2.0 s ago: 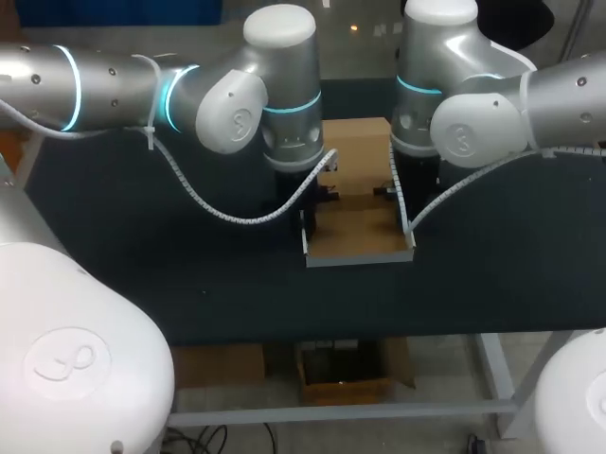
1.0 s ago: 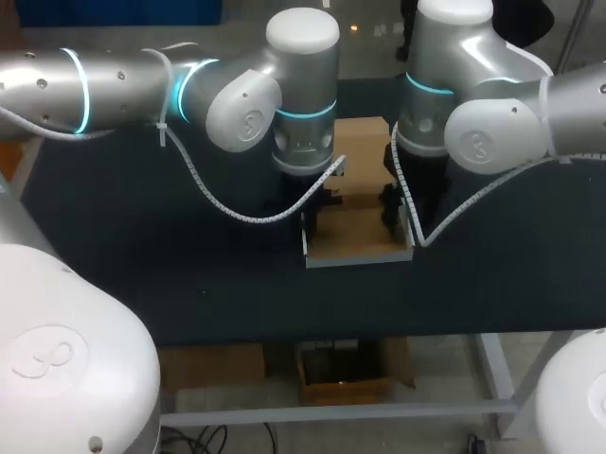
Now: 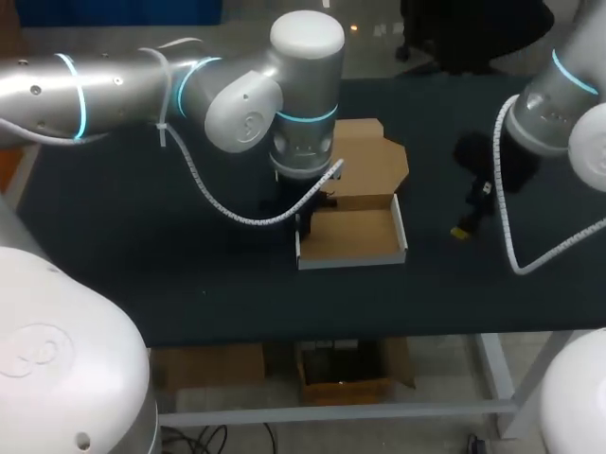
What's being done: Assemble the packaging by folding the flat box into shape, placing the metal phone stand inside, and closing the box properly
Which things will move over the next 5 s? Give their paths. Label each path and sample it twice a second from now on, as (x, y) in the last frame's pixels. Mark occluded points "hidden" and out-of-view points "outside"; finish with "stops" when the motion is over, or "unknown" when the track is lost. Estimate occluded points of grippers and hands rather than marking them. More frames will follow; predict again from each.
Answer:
robot's left gripper: (294, 234) (294, 234) (292, 233) (287, 232) (286, 230) (283, 231) (287, 229) (262, 223) (229, 221) (206, 212) (192, 205)
robot's right gripper: (467, 212) (480, 215) (487, 227) (502, 226) (500, 226) (497, 225) (495, 224) (499, 222) (509, 223) (529, 212) (546, 208)

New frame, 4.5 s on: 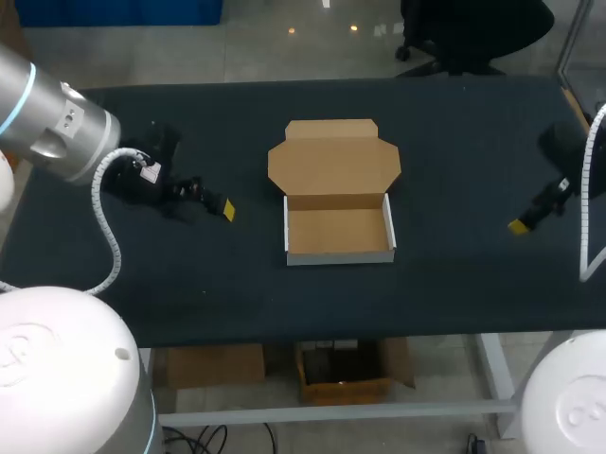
robot's left gripper: (206, 212) (192, 205) (178, 181) (173, 172) (168, 168) (167, 172) (166, 176) (151, 180) (133, 184) (115, 189) (107, 185)
robot's right gripper: (529, 212) (546, 208) (566, 200) (573, 182) (570, 178) (563, 169) stops

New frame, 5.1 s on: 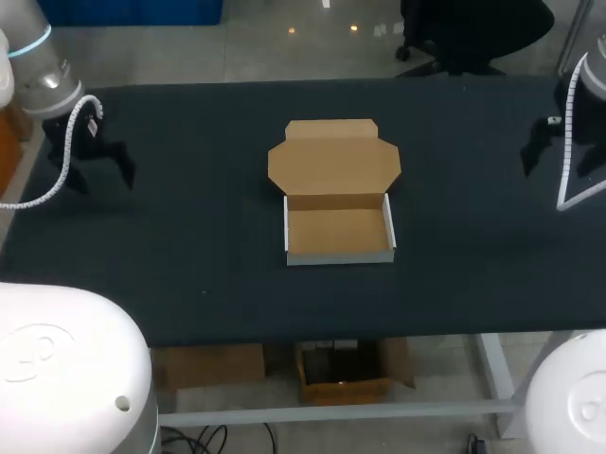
robot's left gripper: (106, 183) (105, 175) (106, 175) (106, 170) (99, 154) (93, 147) (91, 136) (90, 131) (88, 126) (87, 123) (85, 120)

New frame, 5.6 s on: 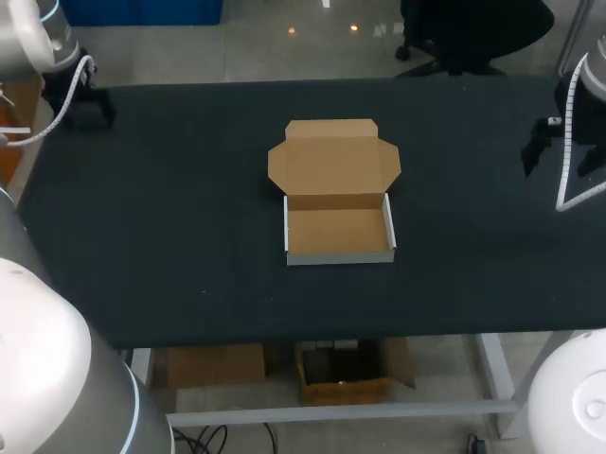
robot's left gripper: (87, 117) (88, 115) (90, 113) (88, 111) (88, 109) (88, 108) (87, 108) (86, 108) (85, 108) (86, 103) (92, 105)

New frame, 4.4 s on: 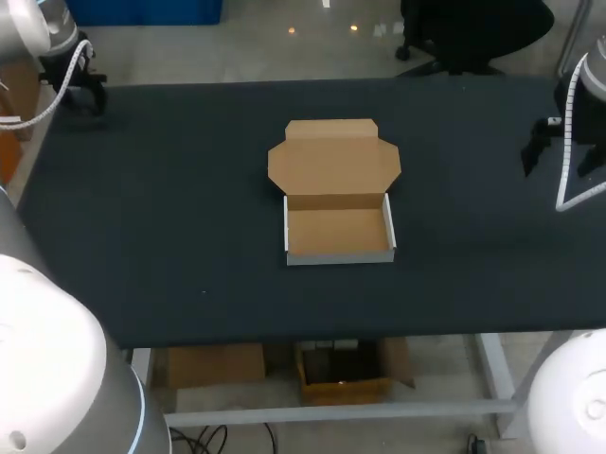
dark metal phone stand: (83, 101) (88, 103) (95, 110) (110, 115) (117, 119) (119, 118) (145, 122) (178, 128) (207, 135) (223, 142) (236, 148)
robot's left gripper: (85, 102) (91, 105) (97, 110) (111, 113) (118, 113) (118, 114) (139, 115) (166, 124) (194, 135) (212, 143) (213, 142)
robot's right gripper: (558, 168) (551, 164) (548, 171) (544, 179) (552, 180) (552, 179) (539, 181) (526, 184) (521, 195) (511, 209) (509, 208)

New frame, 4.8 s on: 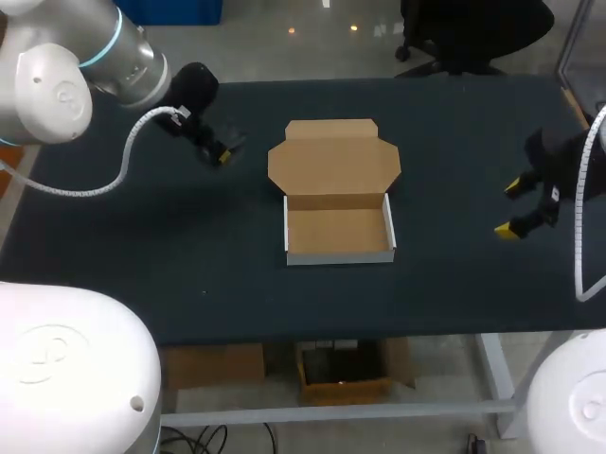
dark metal phone stand: (227, 145) (249, 153) (273, 164) (307, 186) (330, 200) (344, 213) (344, 220) (341, 225) (338, 231) stops
robot's left gripper: (213, 142) (221, 148) (257, 157) (294, 180) (318, 195) (331, 209) (334, 219) (336, 214) (340, 209) (343, 207) (344, 212)
robot's right gripper: (509, 208) (500, 212) (486, 217) stops

